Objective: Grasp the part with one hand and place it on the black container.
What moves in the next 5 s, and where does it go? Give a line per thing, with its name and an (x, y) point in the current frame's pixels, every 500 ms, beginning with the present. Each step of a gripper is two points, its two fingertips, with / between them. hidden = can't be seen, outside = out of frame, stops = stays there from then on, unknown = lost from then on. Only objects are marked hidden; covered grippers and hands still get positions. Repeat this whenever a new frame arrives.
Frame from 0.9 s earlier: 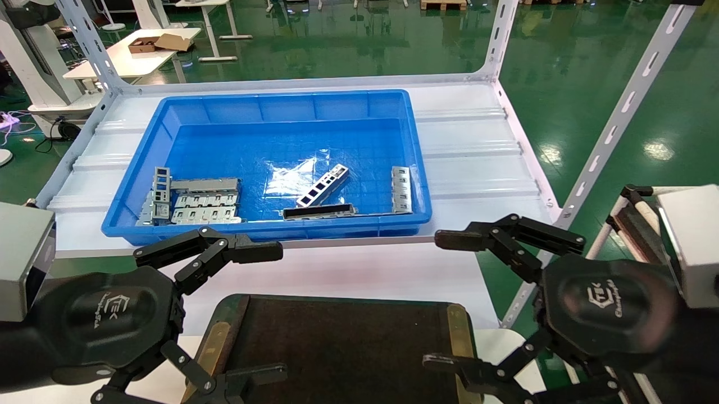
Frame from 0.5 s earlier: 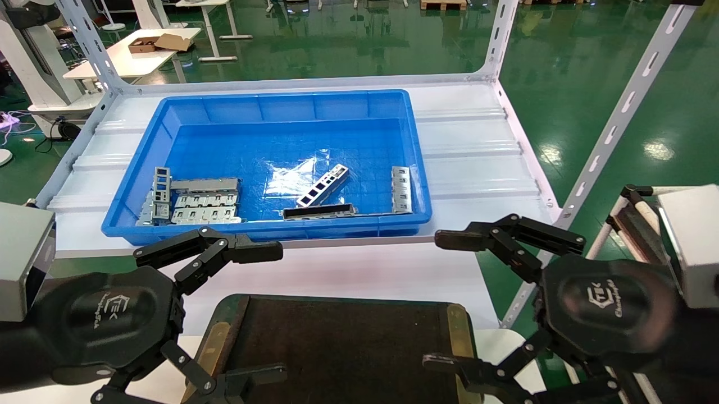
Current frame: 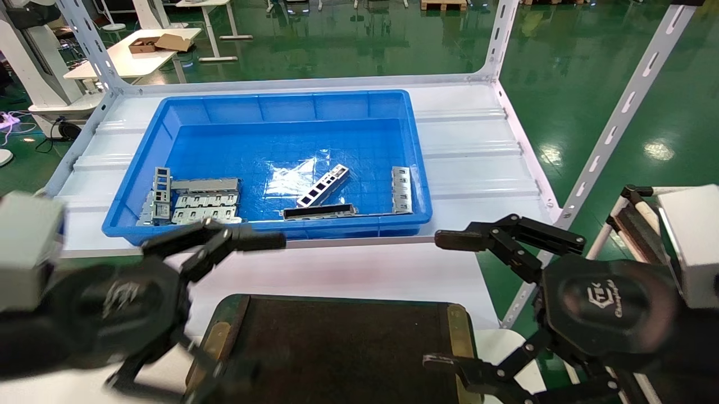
perforated metal bracket: (322, 186) (322, 186) (322, 186) (322, 186) (322, 186) (321, 184) (326, 173) (359, 175) (381, 253) (393, 354) (386, 344)
robot's left gripper: (284, 323)/(276, 239) (331, 222)/(306, 178) (352, 184)/(323, 158) (344, 186)/(314, 165) (336, 189)/(311, 172) (330, 185)/(316, 175) (337, 154)/(330, 149) (370, 148)/(364, 141) (401, 298)/(397, 289) (394, 332)/(388, 328) (382, 321)/(375, 321)
robot's right gripper: (434, 359)/(434, 235) (434, 359)/(434, 235) (434, 359)/(434, 235) (433, 358)/(434, 235) (424, 343)/(426, 244) (413, 315)/(415, 263) (410, 294)/(410, 281) stops

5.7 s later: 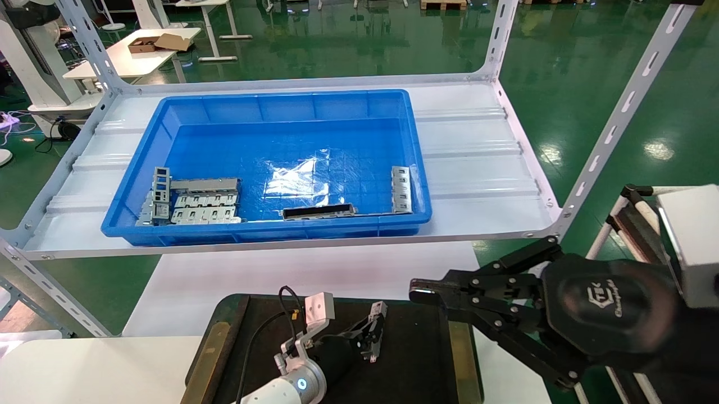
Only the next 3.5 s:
robot's left gripper: (376, 321)/(369, 322) (371, 325)/(365, 326) (370, 331)/(363, 332) (373, 331)/(363, 333) (378, 315)/(356, 316) (372, 309)/(341, 305) (351, 327)/(320, 310) (337, 356)/(312, 317)
robot's right gripper: (409, 291)/(410, 285) (409, 291)/(410, 285) (409, 291)/(410, 285) (410, 297)/(410, 279) (415, 322)/(417, 258) (427, 349)/(429, 240) (433, 358)/(434, 235) (434, 359)/(434, 235)

